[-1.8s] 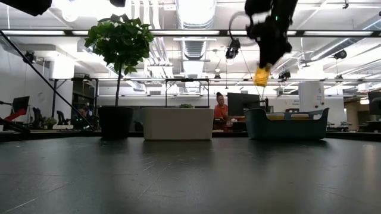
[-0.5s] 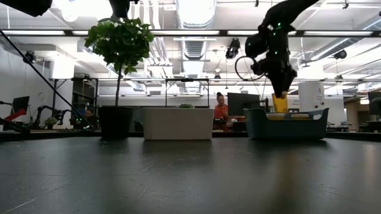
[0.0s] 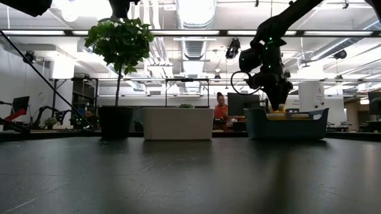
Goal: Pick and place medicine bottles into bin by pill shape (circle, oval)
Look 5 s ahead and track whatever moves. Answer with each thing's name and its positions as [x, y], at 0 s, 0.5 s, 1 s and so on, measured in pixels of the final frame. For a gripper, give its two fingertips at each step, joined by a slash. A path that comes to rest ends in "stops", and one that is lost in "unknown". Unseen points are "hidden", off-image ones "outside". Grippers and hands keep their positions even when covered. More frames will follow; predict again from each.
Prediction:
right gripper: [275, 111]/[282, 109] [273, 110]/[281, 110] [274, 106]/[283, 106] [280, 94]/[289, 96] [287, 89]/[296, 92] [293, 106]/[302, 107] [294, 115]/[303, 116] [294, 119]/[303, 119] [295, 124]/[305, 124] [296, 129]/[307, 129] [298, 131]/[306, 130]

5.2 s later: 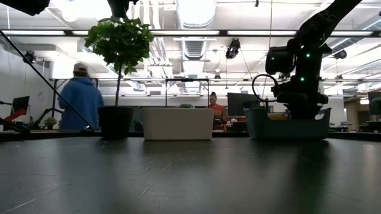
amber pill bottle: hidden [298, 120] [288, 93] [263, 64] [258, 50] [255, 44] [251, 44] [253, 42] hidden hidden hidden
left gripper: outside outside outside outside [214, 16]/[219, 0] [230, 38]/[240, 20] [238, 49]/[249, 31] [241, 48]/[250, 33] outside outside outside
right gripper: [299, 131]/[306, 130] [291, 120]/[299, 117] [284, 92]/[292, 88] [261, 59]/[269, 59] [256, 40]/[259, 50] [257, 30]/[258, 44] [256, 30]/[255, 44] [256, 27]/[254, 44] outside outside outside

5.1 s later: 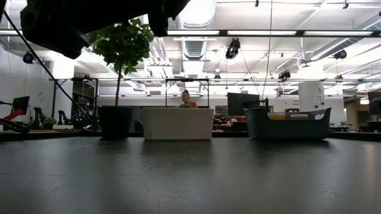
amber pill bottle: hidden hidden hidden hidden [246, 29] [269, 67] [293, 106] [291, 124] stops
left gripper: outside outside outside outside [199, 21]/[203, 0] [198, 17]/[200, 0] [198, 14]/[196, 0] [167, 1]/[164, 0] [126, 21]/[113, 4] [101, 34]/[95, 25] [96, 43]/[90, 36]
right gripper: outside outside outside outside [254, 17]/[260, 21] [272, 57]/[278, 58] [291, 97]/[296, 95] [289, 118]/[295, 114] [282, 90]/[289, 92] [270, 38]/[269, 46] [281, 19]/[278, 26]

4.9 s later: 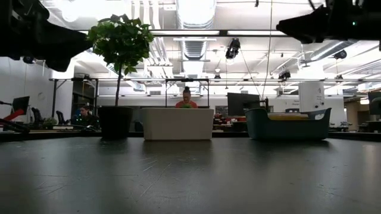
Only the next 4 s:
left gripper: [95, 43]/[89, 37] [97, 40]/[92, 35] [97, 46]/[93, 42] [97, 53]/[94, 49] [97, 59]/[96, 56] [98, 65]/[97, 62] [98, 68]/[97, 66] stops
right gripper: [279, 22]/[276, 27] [291, 10]/[286, 21] [301, 14]/[294, 25] [300, 31]/[294, 41] [297, 50]/[291, 59] [293, 65]/[289, 71] [290, 64]/[289, 66] [291, 56]/[289, 58] [291, 57]/[289, 59]

